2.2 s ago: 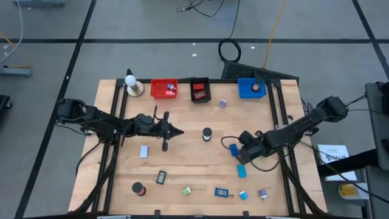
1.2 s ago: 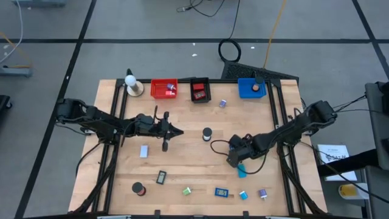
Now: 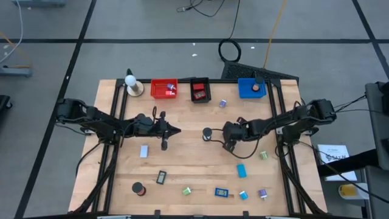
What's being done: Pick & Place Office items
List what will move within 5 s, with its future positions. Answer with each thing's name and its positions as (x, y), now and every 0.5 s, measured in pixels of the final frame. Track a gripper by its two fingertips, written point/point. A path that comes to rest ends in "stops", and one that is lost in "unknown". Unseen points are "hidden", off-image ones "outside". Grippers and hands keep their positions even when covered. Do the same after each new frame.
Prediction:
blue rectangular box: hidden hidden (226, 133) (219, 106) (211, 100) (203, 94) stops
robot's right gripper: (225, 137)/(228, 132) (225, 138)/(231, 130) (226, 137)/(229, 133) (218, 108)/(221, 105) (201, 92)/(203, 88) (200, 95)/(203, 90) (199, 91)/(202, 86) (204, 96)/(204, 95) (217, 104)/(217, 104) (220, 107)/(221, 107) (215, 125)/(217, 121)

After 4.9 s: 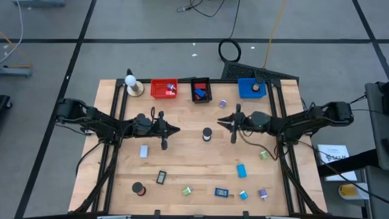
gray spool with black ends: (207, 134) (207, 134) (208, 132) (209, 128) (209, 123) (204, 120) (199, 116) (196, 121) (198, 125) stops
robot's left gripper: (180, 129)/(180, 130) (180, 129)/(180, 130) (180, 129)/(180, 130) (180, 129)/(180, 130) (180, 129)/(180, 130) (180, 129)/(180, 130) (182, 123)/(182, 125) (185, 114)/(185, 125) (197, 116)/(195, 128) (203, 119)/(200, 130) (202, 119)/(201, 127)
robot's right gripper: (217, 122)/(218, 120) (208, 133)/(210, 122) (205, 138)/(207, 126) (211, 132)/(218, 123) (210, 133)/(216, 125) (213, 132)/(217, 127) (200, 125)/(203, 119) (198, 130)/(198, 122) (198, 134)/(197, 125) (197, 134)/(197, 125) (197, 131)/(198, 121)

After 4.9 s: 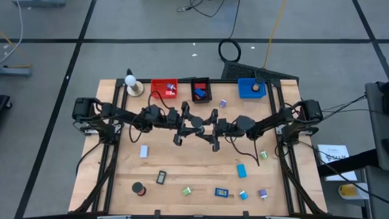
gray spool with black ends: (198, 125) (199, 119) (211, 122) (215, 124) stops
robot's left gripper: (202, 121)/(201, 129) (204, 115)/(204, 122) (218, 118)/(218, 124) (218, 120)/(219, 126) (220, 122)/(220, 128) (218, 119)/(220, 129) (216, 120)/(217, 129) (205, 125)/(205, 135) (192, 137)/(191, 140) (186, 129)/(186, 130) (185, 125)/(185, 125)
robot's right gripper: (196, 133)/(196, 123) (212, 128)/(217, 116) (229, 122)/(230, 120) (230, 121)/(230, 121) (230, 121)/(230, 121) (230, 121)/(230, 121) (230, 121)/(230, 121) (230, 121)/(230, 121) (230, 121)/(230, 120) (228, 117)/(228, 117) (226, 115)/(226, 114)

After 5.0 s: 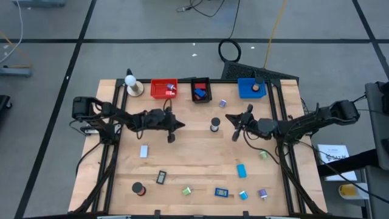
robot's right gripper: (226, 115)/(226, 114) (221, 111)/(222, 110) (211, 113)/(212, 112) (209, 116)/(211, 111) (212, 114)/(217, 105) (214, 120)/(220, 109) (213, 129)/(216, 118) (212, 128)/(214, 121) (229, 104)/(233, 98) (243, 81)/(248, 77) (243, 83)/(248, 79)

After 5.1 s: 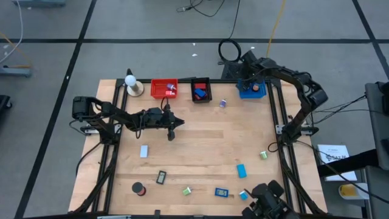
robot's left gripper: (184, 121)/(185, 123) (184, 121)/(185, 123) (184, 121)/(185, 123) (184, 121)/(185, 123) (184, 121)/(185, 123) (184, 121)/(185, 123) (184, 121)/(185, 123) (185, 121)/(185, 123) (185, 122)/(185, 123) (188, 131)/(188, 131) (187, 140)/(187, 140)
robot's right gripper: (243, 84)/(247, 80) (244, 84)/(248, 80) (243, 84)/(247, 80) (244, 83)/(249, 78) (245, 81)/(251, 75) (245, 81)/(251, 75) (243, 77)/(249, 70) (230, 86)/(230, 86) (224, 90)/(224, 90) (223, 92)/(223, 92) (223, 93)/(223, 93)

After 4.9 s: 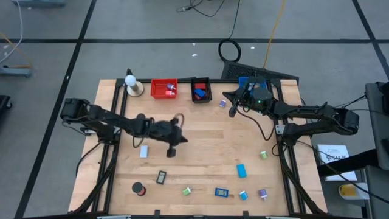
robot's left gripper: (188, 141)/(188, 141) (190, 146)/(190, 147) (184, 161)/(185, 168) (187, 181)/(188, 195) (188, 180)/(190, 192) (183, 174)/(183, 179) (180, 141)/(180, 146) (177, 129)/(177, 135) (174, 127)/(175, 135) (172, 126)/(172, 137) (174, 131)/(174, 136)
robot's right gripper: (223, 93)/(223, 92) (222, 99)/(222, 99) (222, 101)/(222, 101) (221, 110)/(222, 109) stops

